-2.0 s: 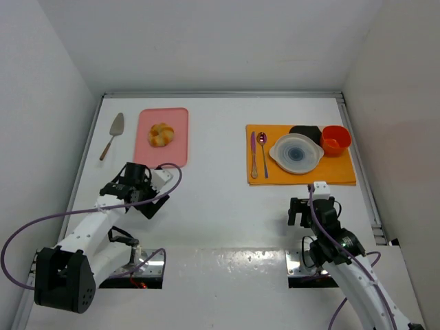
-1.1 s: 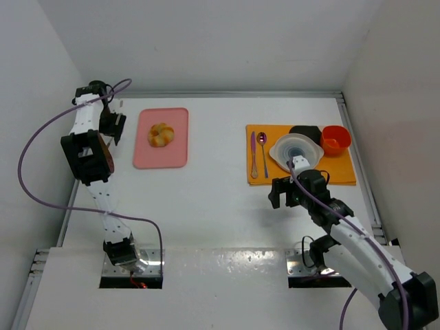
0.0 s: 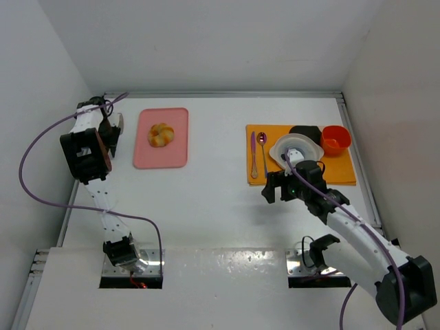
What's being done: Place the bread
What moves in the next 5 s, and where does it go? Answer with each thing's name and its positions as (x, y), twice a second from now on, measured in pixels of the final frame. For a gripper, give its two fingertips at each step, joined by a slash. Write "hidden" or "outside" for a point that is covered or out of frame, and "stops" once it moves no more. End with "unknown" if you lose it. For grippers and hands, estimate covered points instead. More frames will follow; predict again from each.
golden bread roll: (161, 135) (161, 135) (161, 135) (161, 135) (161, 135) (163, 137) (171, 143) (172, 146) (172, 149) (161, 140) (157, 132)
metal cake server with wooden handle: (113, 135) (113, 135) (104, 119) (123, 119) (131, 127) (145, 135) (151, 143) (149, 149) (148, 155) (143, 150) (141, 143)
robot's left gripper: (105, 155)/(113, 156) (107, 154)/(109, 154) (93, 144)/(96, 145) (100, 139)/(102, 141) (106, 140)/(107, 142) (110, 143)/(111, 145) (113, 144)/(113, 147) (129, 154)/(130, 157) (129, 166)/(130, 168) (129, 164)/(130, 166) (123, 156)/(125, 158)
robot's right gripper: (262, 192)/(282, 186) (261, 190)/(279, 185) (218, 145)/(224, 143) (184, 147)/(192, 146) (188, 146)/(190, 146) (189, 146)/(189, 146) (189, 146)/(189, 146) (189, 147)/(189, 147) (190, 148)/(191, 148) (189, 150)/(189, 150) (185, 151)/(188, 152)

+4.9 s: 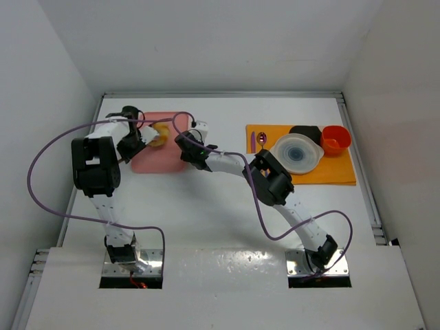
golden bread roll: (157, 135) (158, 125) (202, 106) (256, 127) (289, 145) (297, 155) (299, 157) (295, 156) stops
metal cake server with wooden handle: (141, 145) (142, 136) (182, 117) (237, 134) (271, 149) (275, 150) (281, 141) (272, 123) (181, 87) (131, 145) (112, 175)
robot's left gripper: (125, 160)/(126, 162) (124, 150)/(126, 152) (163, 129)/(165, 131) (216, 142)/(217, 144) (245, 159)/(245, 161) (255, 149)/(256, 151) (254, 140)/(254, 142) (245, 121)/(245, 123) (169, 117)/(171, 119) (107, 198)/(110, 198) (107, 200)/(114, 200)
robot's right gripper: (187, 152)/(188, 152) (188, 149)/(203, 149) (262, 131)/(280, 133) (295, 169)/(313, 174) (301, 187)/(319, 193) (303, 189)/(321, 196) (301, 190)/(319, 196) (297, 190)/(314, 197) (294, 194)/(312, 200) (292, 197)/(311, 206) (296, 198)/(317, 208)

